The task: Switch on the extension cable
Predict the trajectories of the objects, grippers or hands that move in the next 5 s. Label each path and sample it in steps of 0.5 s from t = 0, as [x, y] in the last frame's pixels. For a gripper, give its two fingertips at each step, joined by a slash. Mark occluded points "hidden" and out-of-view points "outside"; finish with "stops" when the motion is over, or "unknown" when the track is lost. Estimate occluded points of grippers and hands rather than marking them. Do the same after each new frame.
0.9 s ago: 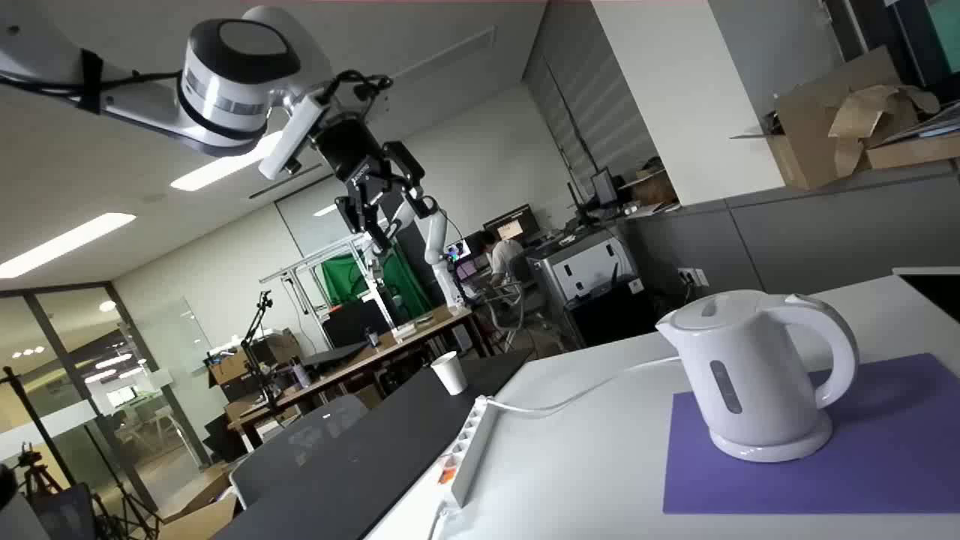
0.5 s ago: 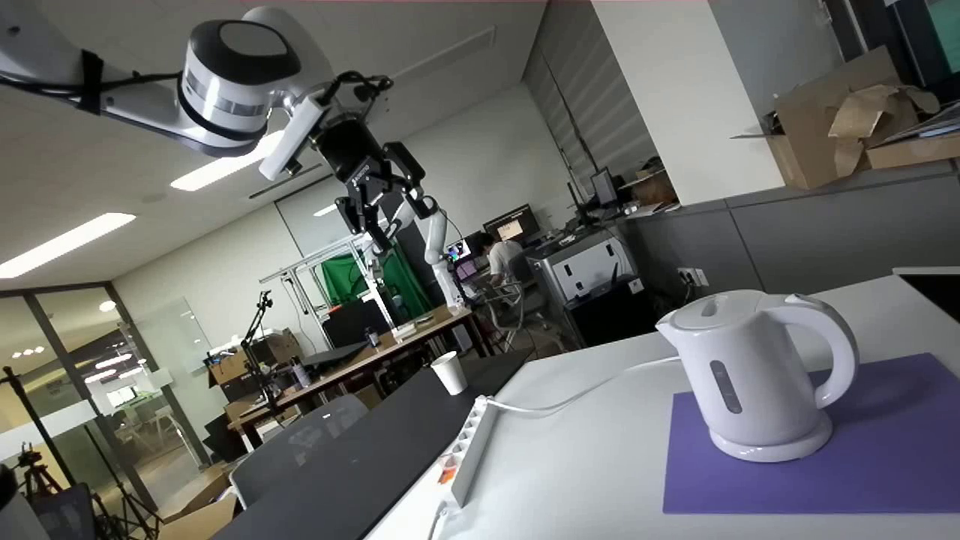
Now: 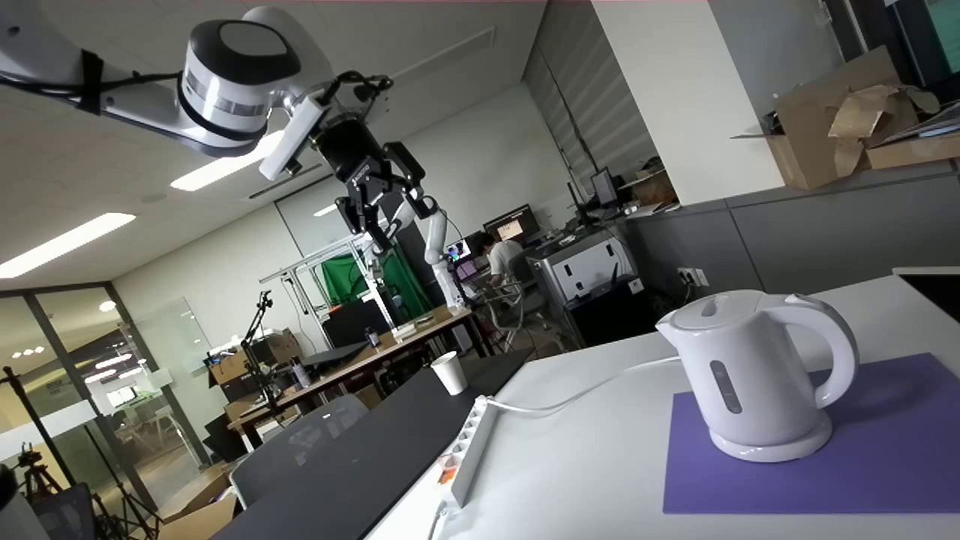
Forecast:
gripper: [426, 217]/[390, 247] [425, 236]/[387, 265] [412, 334]/[371, 364] [418, 383]/[379, 421] [420, 384]/[381, 422] [421, 384]/[382, 422] [436, 398]/[409, 424] [444, 428]/[436, 434] [441, 452]/[441, 452] [445, 469]/[445, 469] [450, 472]/[450, 472]

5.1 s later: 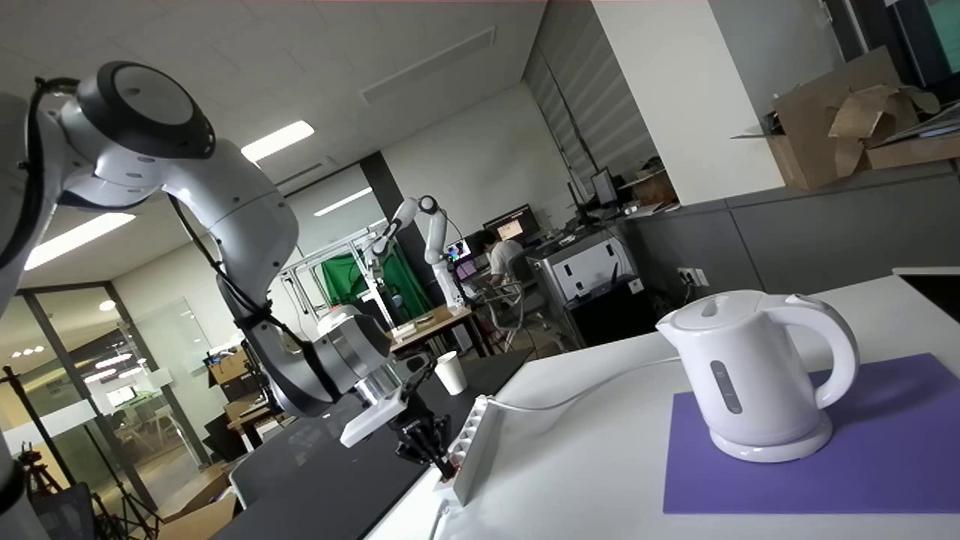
gripper: [450, 472]/[450, 472] [454, 469]/[454, 469] [457, 469]/[457, 469] [459, 469]/[458, 468] [455, 423]/[455, 423] [459, 399]/[451, 402] [480, 392]/[450, 406] [473, 397]/[429, 417] [467, 394]/[421, 414] [467, 384]/[421, 405] [465, 375]/[420, 397]

